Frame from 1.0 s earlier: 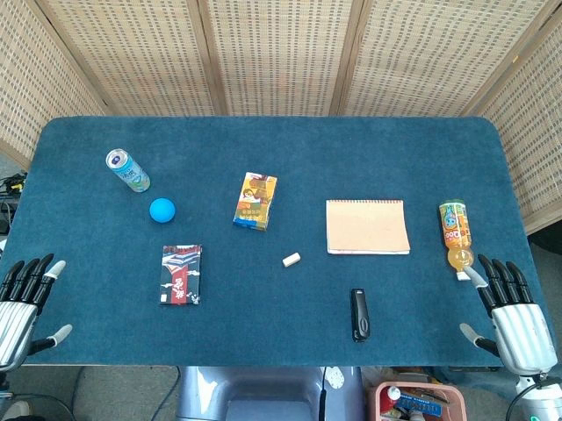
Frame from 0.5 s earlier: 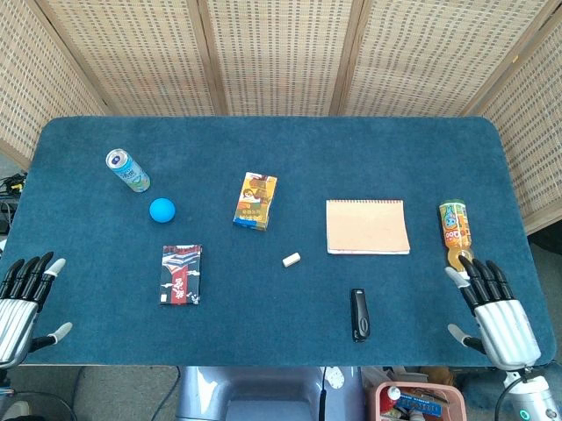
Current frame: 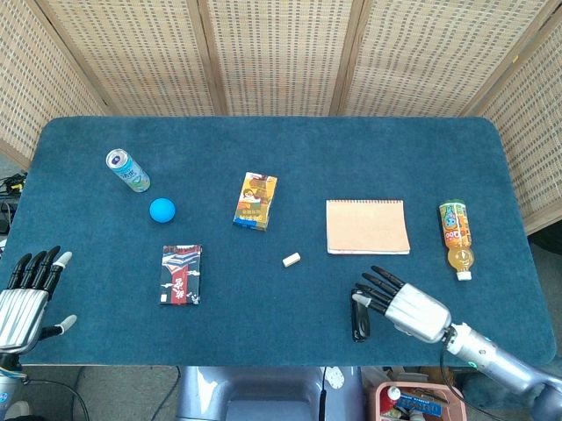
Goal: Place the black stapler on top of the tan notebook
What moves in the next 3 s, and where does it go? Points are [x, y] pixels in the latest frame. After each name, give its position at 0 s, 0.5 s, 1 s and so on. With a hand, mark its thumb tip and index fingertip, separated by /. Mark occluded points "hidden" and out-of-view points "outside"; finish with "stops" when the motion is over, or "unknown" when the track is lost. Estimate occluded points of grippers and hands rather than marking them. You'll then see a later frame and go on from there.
black stapler: [360, 315] [360, 315] [363, 314] [362, 268] [369, 217] [364, 218] [364, 220]
right robot hand: [387, 323]/[354, 296] [365, 324]/[338, 310] [365, 324]/[348, 314] [366, 278]/[348, 260] [372, 231]/[360, 208] [369, 236]/[356, 210] [367, 239]/[350, 191]

